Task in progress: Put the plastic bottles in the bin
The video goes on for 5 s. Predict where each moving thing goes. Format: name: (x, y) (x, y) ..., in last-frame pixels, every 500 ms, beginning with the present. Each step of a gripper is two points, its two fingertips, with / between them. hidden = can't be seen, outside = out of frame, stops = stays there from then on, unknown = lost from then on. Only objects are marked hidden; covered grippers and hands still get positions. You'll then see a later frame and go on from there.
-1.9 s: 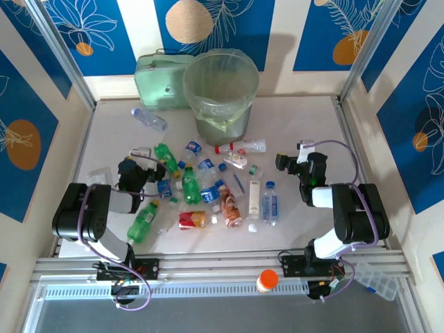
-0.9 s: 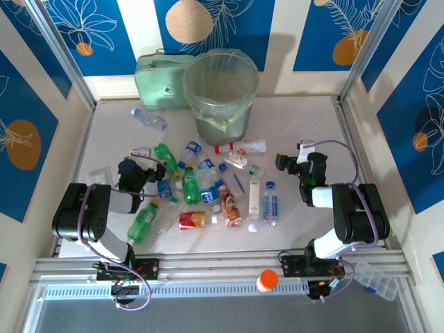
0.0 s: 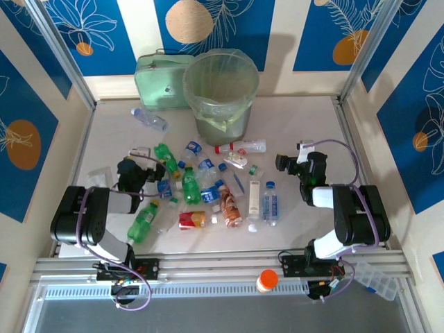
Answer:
clear bottle with blue cap: (271, 205) (271, 205) (271, 205) (271, 205) (271, 205) (271, 205) (272, 205) (274, 205) (277, 203) (276, 182) (255, 115)
robot's left gripper: (137, 157)/(160, 161) (126, 145)/(152, 147) (129, 116)/(159, 119) (122, 175)/(153, 174) (142, 190)/(170, 184) (149, 185)/(175, 179) (154, 184)/(179, 179) (154, 187)/(179, 182) (157, 186)/(181, 181) (159, 183)/(183, 179) (155, 164)/(177, 161)
robot's right gripper: (282, 155)/(304, 154) (274, 142)/(298, 140) (247, 164)/(269, 154) (264, 166)/(287, 168) (264, 196)/(286, 200) (268, 199)/(287, 203) (267, 203)/(283, 206) (267, 204)/(284, 207) (271, 207)/(284, 209) (270, 187)/(283, 190) (244, 117)/(255, 120)

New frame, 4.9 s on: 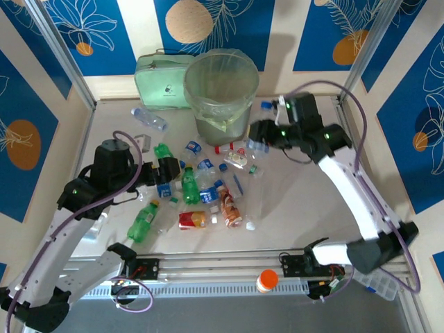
clear bottle with blue cap: (261, 130) (233, 57) hidden hidden hidden hidden hidden hidden hidden hidden hidden
robot's left gripper: (156, 167)/(178, 164) (150, 156)/(174, 153) (150, 157)/(174, 155) (148, 157)/(173, 155) (143, 166)/(169, 163) (130, 198)/(158, 193) (119, 219)/(146, 209) (123, 222)/(149, 210) (130, 229)/(152, 217) (138, 228)/(155, 217) (143, 227)/(156, 218)
robot's right gripper: (252, 133)/(263, 136) (227, 55)/(235, 60) (224, 77)/(234, 81) (219, 79)/(232, 84) (225, 66)/(237, 70) (232, 128)/(244, 128) (251, 182)/(263, 181) (252, 186)/(265, 186) stops

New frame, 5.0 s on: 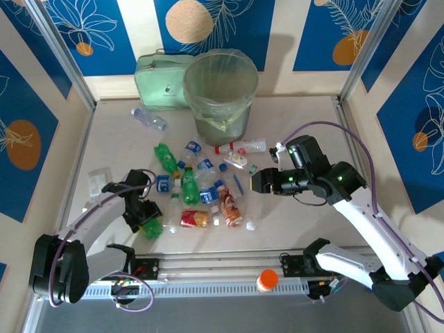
green bottle with yellow cap: (146, 219) (145, 219) (143, 214) (144, 191) (162, 145) (186, 93) (212, 59) (225, 80) (224, 88) hidden hidden
robot's left gripper: (143, 227)/(156, 218) (143, 226)/(155, 219) (141, 221)/(152, 214) (137, 202)/(148, 196) (160, 154)/(171, 151) (184, 102)/(194, 99) (210, 67)/(219, 64) (223, 86)/(231, 82) (219, 92)/(234, 87) (215, 82)/(232, 77) (193, 68)/(212, 63)
robot's right gripper: (253, 184)/(265, 185) (255, 180)/(268, 181) (257, 176)/(270, 177) (260, 173)/(272, 174) (262, 171)/(275, 173) (269, 168)/(283, 171) (273, 170)/(286, 173) (275, 173)/(288, 176) (276, 174)/(289, 177) (276, 172)/(289, 175) (272, 174)/(284, 177)

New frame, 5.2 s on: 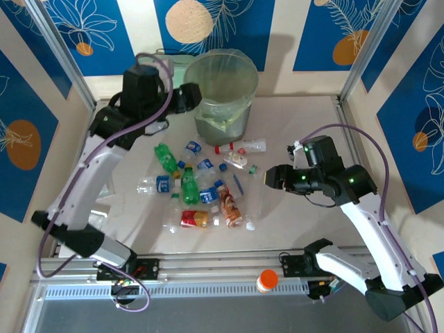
blue-label bottle with white cap: (158, 184) (158, 184) (158, 184) (158, 184) (158, 184) (158, 183) (153, 179) (150, 168) (163, 126) (181, 92) (201, 70)
robot's left gripper: (180, 94)/(198, 90) (136, 167)/(153, 154) (141, 199)/(152, 177) (148, 194)/(154, 171) (151, 197)/(157, 176) (153, 191)/(156, 178) (148, 187)/(151, 174) (143, 174)/(147, 161) (156, 127)/(164, 117) (180, 87)/(190, 82) (198, 65)/(208, 60)

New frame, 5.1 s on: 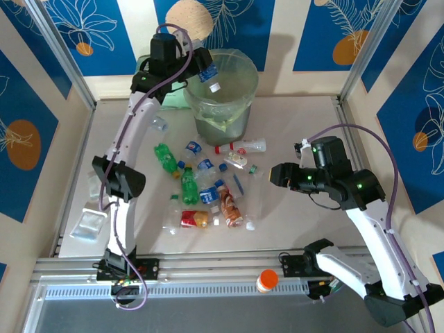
blue-label bottle with white cap: (205, 66) (219, 85) hidden hidden hidden hidden hidden hidden hidden hidden hidden
clear unlabelled bottle: (150, 119) (150, 119) (150, 119) (150, 119) (150, 119) (150, 119) (149, 120) (145, 123) (136, 124) (128, 129) (127, 131)
robot's left gripper: (200, 62)/(210, 57) (212, 80)/(225, 76) (210, 84)/(229, 81) (207, 69)/(224, 67) (132, 79)/(153, 64) (136, 121)/(151, 103) (147, 130)/(158, 112) (148, 140)/(157, 123) (142, 141)/(149, 130) (138, 154)/(147, 143) (114, 132)/(135, 120)

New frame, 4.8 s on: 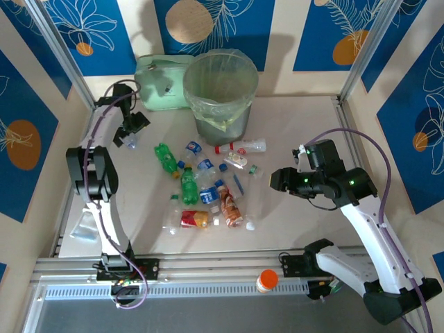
clear unlabelled bottle: (126, 131) (129, 130) (130, 130) (134, 135) (147, 121) (160, 107) (191, 84) (210, 64) (216, 81) (217, 89) (218, 94)
robot's left gripper: (123, 143)/(142, 129) (118, 128)/(137, 117) (128, 133)/(136, 128) (131, 137)/(140, 131) (134, 133)/(141, 126) (152, 112)/(160, 106) (190, 80)/(198, 75) (209, 63)/(216, 58) (211, 87)/(224, 80) (208, 88)/(226, 79) (190, 62)/(209, 53)
robot's right gripper: (273, 182)/(286, 186) (273, 184)/(286, 187) (275, 183)/(288, 187) (276, 184)/(289, 188) (272, 180)/(284, 183) (268, 170)/(279, 174) (271, 164)/(282, 168) (276, 171)/(288, 175) (277, 180)/(289, 184) stops

